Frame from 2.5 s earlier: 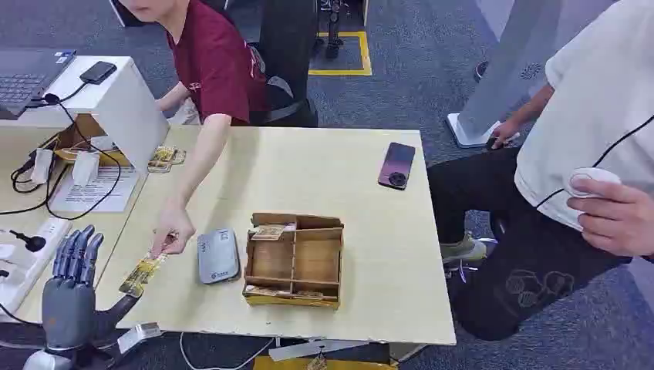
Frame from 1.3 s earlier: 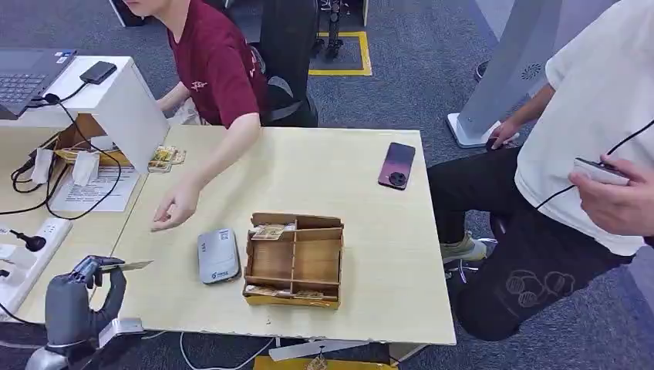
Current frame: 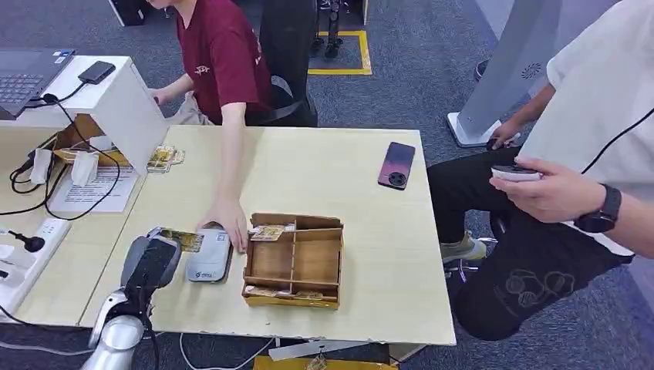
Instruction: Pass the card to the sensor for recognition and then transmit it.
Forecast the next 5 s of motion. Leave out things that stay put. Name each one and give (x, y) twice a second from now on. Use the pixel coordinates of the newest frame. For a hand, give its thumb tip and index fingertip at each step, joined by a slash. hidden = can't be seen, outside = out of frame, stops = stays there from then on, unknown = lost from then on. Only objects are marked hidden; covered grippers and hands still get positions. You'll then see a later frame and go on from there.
yellow patterned card: (181, 240) (183, 245) (185, 250) (188, 253) (187, 247) (175, 229) (151, 201) (163, 190) (180, 171) (164, 153) (159, 154)
dark smartphone: hidden (129, 61) (129, 61) (129, 59) (131, 60) (129, 63) hidden hidden (123, 52) (127, 47) (132, 44)
round white controller: (517, 175) (509, 191) (506, 197) (512, 191) (525, 170) (522, 145) (483, 127) (486, 122) (546, 121) (584, 104) hidden
robot hand: (168, 244)/(167, 233) (171, 248)/(168, 237) (173, 251)/(171, 241) (176, 253)/(174, 243) (177, 248)/(173, 241) (168, 232)/(161, 226) (144, 205)/(142, 196) (154, 197)/(147, 185) (169, 202)/(128, 162) (186, 237)/(148, 183) (235, 297)/(227, 235)
red-shirted person's right-side hand: (196, 229)/(236, 250) (197, 228)/(234, 249) (197, 229)/(234, 248) (198, 229)/(235, 248) (199, 229)/(237, 248) (201, 223)/(236, 245) (191, 207)/(215, 225) (167, 177)/(172, 198) (181, 169)/(186, 176) (164, 152)/(165, 160) (153, 155)/(150, 165)
red-shirted person's left-side hand: (147, 91)/(145, 96) (133, 55)/(134, 68) (128, 48)/(132, 62) (129, 49)/(132, 63) (130, 49)/(134, 64) (128, 53)/(133, 66) (129, 57)/(134, 69) (122, 52)/(132, 67) (128, 44)/(134, 62) (132, 37)/(134, 56) (138, 34)/(137, 53)
white-shirted person's right-side hand: (515, 159)/(490, 181) (506, 177)/(484, 200) (503, 184)/(482, 205) (511, 178)/(488, 197) (529, 158)/(499, 173) (529, 133)/(496, 143) (493, 121)/(461, 122) (495, 117)/(465, 117) (547, 115)/(521, 115) (585, 100)/(562, 96) (582, 107)/(560, 101)

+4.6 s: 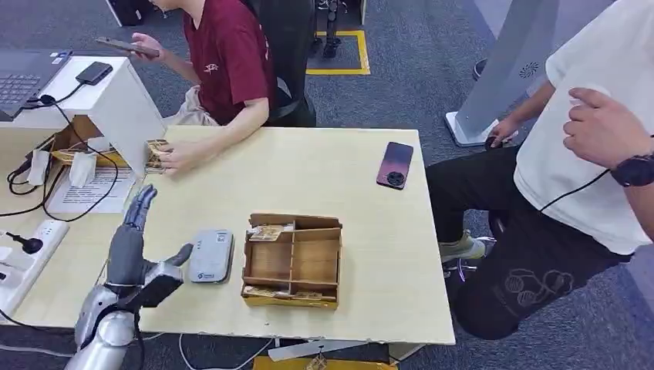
divided cardboard box: (293, 261) (293, 261) (293, 261) (293, 261) (293, 261) (293, 261) (293, 261) (293, 261) (292, 263) (284, 274) (282, 275)
yellow patterned card: (266, 292) (266, 292) (266, 292) (266, 292) (266, 292) (266, 292) (266, 292) (266, 292) (264, 293) (254, 298) (252, 290)
dark smartphone: (128, 46) (133, 43) (134, 45) (135, 46) (137, 46) (138, 45) (139, 46) stops
robot hand: (190, 245)/(154, 189) (246, 310)/(245, 246) (248, 311)/(256, 258) (250, 312)/(267, 270) (249, 312)/(271, 274) (247, 311)/(269, 273) (249, 312)/(270, 272) (253, 313)/(272, 270) (254, 312)/(272, 273) (252, 303)/(262, 287) (252, 293)/(261, 283)
red-shirted person's right-side hand: (159, 148)/(158, 157) (151, 156)/(148, 167) (152, 155)/(148, 166) (153, 154)/(147, 166) (154, 154)/(148, 166) (154, 155)/(149, 167) (151, 120)/(146, 128) (146, 60)/(141, 62) (143, 45)/(137, 45) stops
red-shirted person's left-side hand: (133, 36)/(134, 54) (139, 34)/(138, 52) (139, 35)/(139, 53) (138, 37)/(140, 54) (139, 37)/(141, 54) (141, 36)/(142, 53) (143, 36)/(143, 53) stops
white-shirted person's right-side hand: (592, 96)/(569, 92) (579, 109)/(558, 103) (568, 113)/(546, 108) (556, 117)/(534, 113) (552, 119)/(530, 115) (553, 121)/(530, 117) (550, 124)/(528, 122) (546, 129)/(525, 129) (547, 128)/(525, 130) (553, 122)/(531, 123) (572, 94)/(549, 95)

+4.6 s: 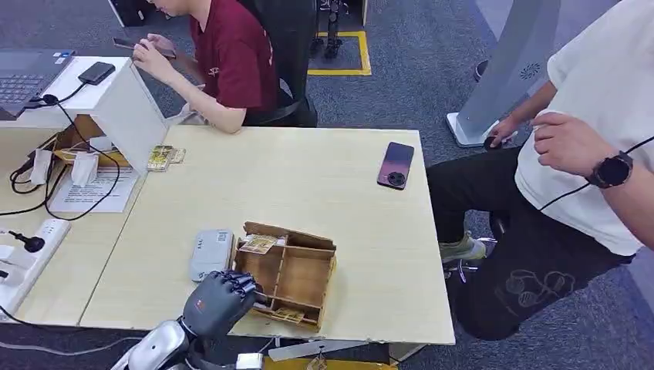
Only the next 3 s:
yellow patterned card: (252, 298) (252, 288) (237, 259) (212, 217) (187, 189) (166, 185) (161, 185)
dark smartphone: (144, 48) (142, 50) (142, 52) (143, 55) (139, 59) (131, 61) (131, 59)
round white controller: hidden (574, 71) (550, 84) (510, 106) (487, 122) (492, 128) (494, 131)
robot hand: (251, 302)/(260, 290) (252, 291)/(262, 282) (237, 262)/(245, 252) (211, 220)/(216, 210) (185, 193)/(188, 182) (164, 189)/(166, 179) (159, 189)/(161, 178)
red-shirted person's right-side hand: (144, 43)/(134, 47) (148, 42)/(140, 46) (155, 48)/(148, 49) (163, 58)/(158, 53) (174, 89)/(178, 91) (185, 147)/(199, 168) (179, 184)/(176, 192)
red-shirted person's left-side hand: (148, 36)/(144, 55) (147, 36)/(143, 56) (146, 41)/(143, 58) (143, 47)/(142, 62) (141, 52)/(140, 65) (137, 53)/(137, 67) (133, 46)/(136, 64)
white-shirted person's right-side hand: (554, 121)/(532, 122) (576, 87)/(553, 89) (561, 85)/(536, 88) (521, 104)/(493, 108) (499, 118)/(469, 124) (503, 124)/(473, 130) (505, 127)/(474, 133)

